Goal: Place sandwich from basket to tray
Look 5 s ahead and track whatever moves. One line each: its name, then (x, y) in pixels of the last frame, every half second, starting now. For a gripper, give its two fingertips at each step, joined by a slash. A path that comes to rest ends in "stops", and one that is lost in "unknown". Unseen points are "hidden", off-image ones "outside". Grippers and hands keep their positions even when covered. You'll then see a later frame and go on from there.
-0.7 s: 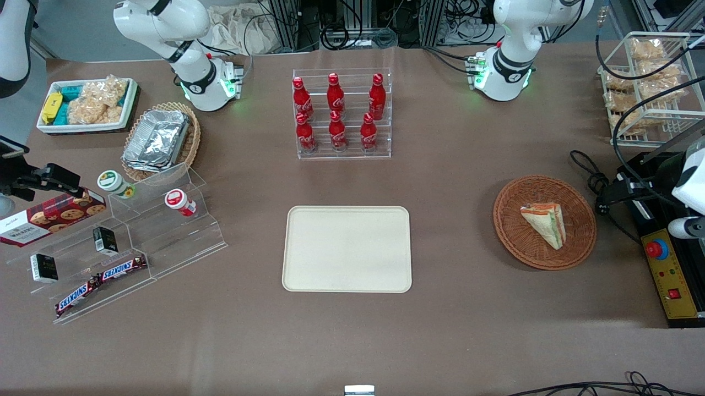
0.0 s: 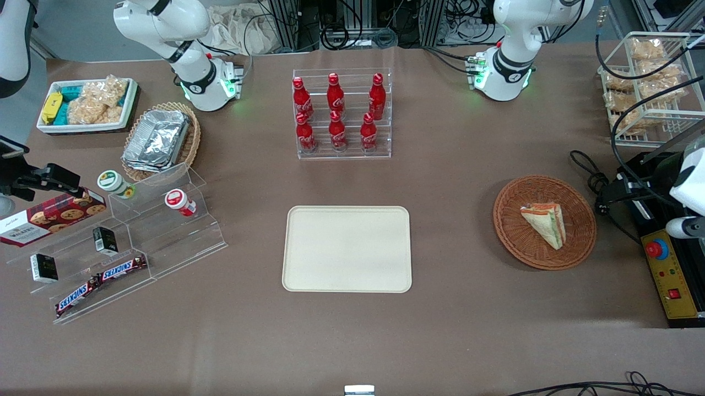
triangular wrapped sandwich: (545, 223) (545, 223) (545, 223) (545, 223) (544, 224) (547, 220) (543, 212) (485, 226) (423, 241) (389, 251) (389, 253)
right gripper: (632, 192)/(632, 208) (608, 200)/(608, 215) (583, 207)/(584, 223) (561, 214)/(563, 229) (553, 214)/(552, 229) (551, 212)/(548, 226) (548, 205)/(546, 218) (488, 219)/(489, 230) (419, 242)/(430, 246) (381, 257)/(398, 257) (402, 254)/(421, 255)

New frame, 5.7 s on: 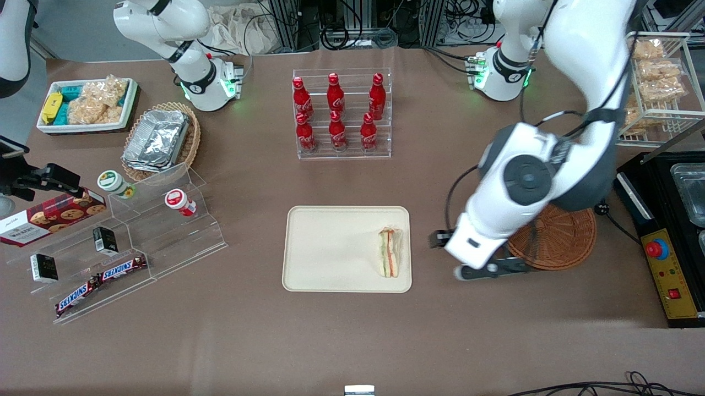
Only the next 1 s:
right gripper: (459, 240)/(483, 242) (531, 223)/(544, 232) (602, 206)/(606, 222)

